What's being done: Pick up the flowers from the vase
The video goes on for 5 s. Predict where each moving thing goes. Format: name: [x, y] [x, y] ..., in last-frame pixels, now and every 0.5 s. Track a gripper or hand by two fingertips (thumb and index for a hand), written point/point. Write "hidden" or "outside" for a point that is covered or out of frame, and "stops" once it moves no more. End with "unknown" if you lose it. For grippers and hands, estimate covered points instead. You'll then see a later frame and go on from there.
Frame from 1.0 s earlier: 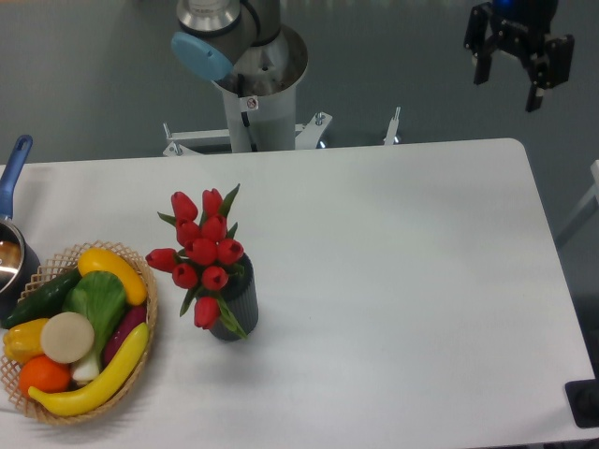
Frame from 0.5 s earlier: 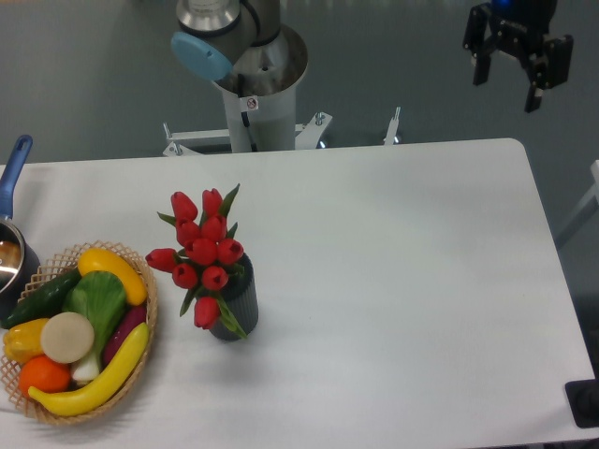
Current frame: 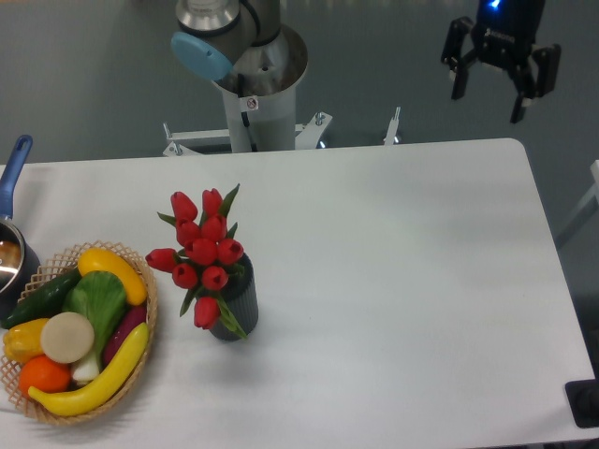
gripper: [511, 120]/[456, 99] [481, 140]/[424, 121] [440, 172]/[385, 153] [347, 225]/[301, 193] [296, 244]/[253, 205] [272, 271]/[234, 231] [258, 278]/[222, 236] [229, 284]/[198, 240] [219, 285]/[193, 246] [214, 284]/[196, 256] [216, 283]/[200, 260]

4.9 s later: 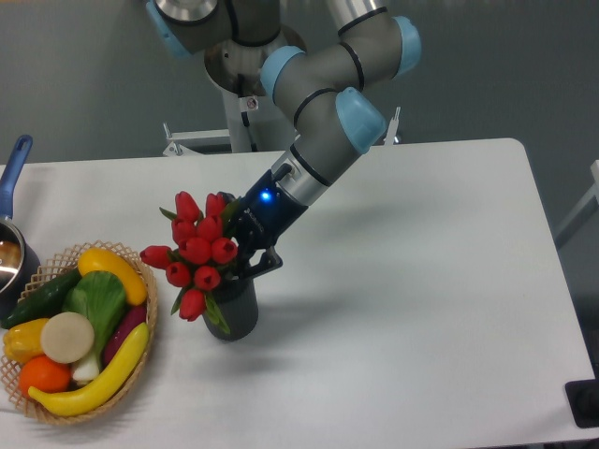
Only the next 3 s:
red tulip bouquet: [197, 255] [200, 252] [205, 230] [212, 212] [244, 189] [330, 182] [427, 182]
thin dark pen: hidden hidden hidden hidden hidden [257, 445] [251, 366]
human hand: outside outside outside outside outside [249, 446]/[241, 438] [203, 390]/[258, 344]
gripper: [215, 283]/[199, 260] [217, 280]/[200, 258] [217, 261]/[196, 238] [222, 248]/[196, 224] [243, 231]/[213, 205] [312, 232]/[278, 207] [421, 230]/[384, 211]

